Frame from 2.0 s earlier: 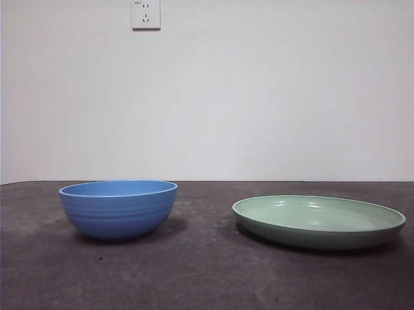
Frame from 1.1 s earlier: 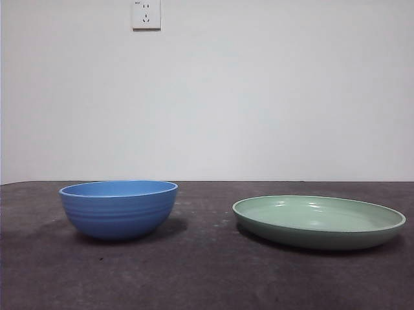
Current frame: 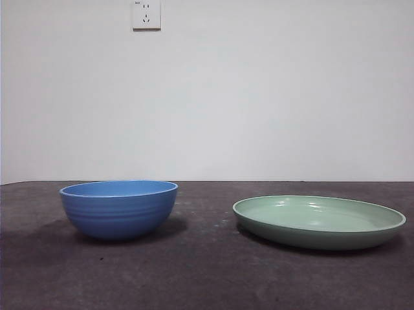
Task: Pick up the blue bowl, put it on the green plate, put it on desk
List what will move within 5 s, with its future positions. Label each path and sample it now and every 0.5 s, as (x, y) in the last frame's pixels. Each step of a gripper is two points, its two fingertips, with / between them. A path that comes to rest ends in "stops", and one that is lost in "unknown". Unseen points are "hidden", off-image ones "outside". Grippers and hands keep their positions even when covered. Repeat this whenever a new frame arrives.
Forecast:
blue bowl: (118, 210) (118, 210) (118, 210) (118, 210) (118, 210) (118, 210) (120, 199) (207, 104) (288, 141) (303, 195) (314, 205)
left gripper: outside outside (0, 58)/(42, 35) (18, 102)/(65, 82) (44, 181)/(93, 169) (56, 206)/(90, 199) (74, 194)/(84, 191) (158, 101)/(165, 99) (239, 141)/(245, 139) (252, 190)/(259, 189) (250, 192)/(270, 188)

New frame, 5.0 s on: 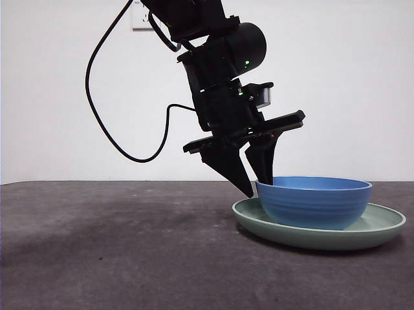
blue bowl: (314, 205) (314, 205) (314, 205) (314, 205) (314, 205) (314, 205) (314, 205) (314, 205) (314, 205) (309, 196) (298, 153)
green plate: (319, 222) (319, 222) (319, 222) (319, 222) (319, 222) (319, 222) (319, 222) (319, 222) (320, 223) (317, 215) (303, 172)
left gripper: (251, 196)/(271, 192) (234, 100)/(253, 94) (142, 17)/(163, 3) (91, 29)/(105, 0) stops
right gripper: outside outside outside outside outside outside (381, 163)/(413, 180) (376, 193)/(406, 207) (378, 216)/(391, 223) (375, 204)/(381, 207) (361, 164)/(367, 168)

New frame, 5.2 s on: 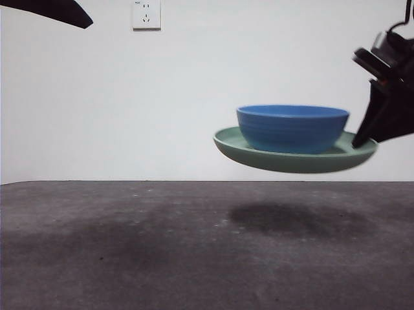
blue bowl: (292, 130) (249, 124) (210, 159) (199, 190) (200, 200) stops
green plate: (296, 149) (250, 144) (212, 178) (201, 210) (202, 219) stops
right gripper: (354, 146)/(360, 149) (311, 142)/(316, 145) (275, 170)/(280, 173) (265, 200)/(271, 203) (263, 208)/(276, 214) (263, 188)/(287, 200) (287, 94)/(312, 108) (318, 27)/(343, 46) outside outside outside

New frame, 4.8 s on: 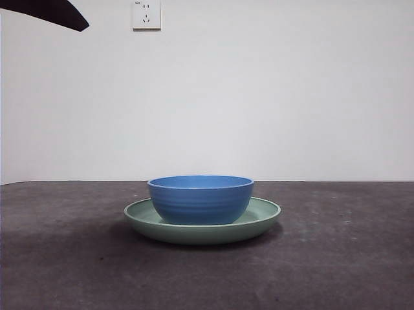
left gripper: (85, 28)/(100, 0) (90, 15)/(96, 5) (90, 15)/(95, 5) (81, 5)/(85, 2) outside outside outside outside outside outside outside

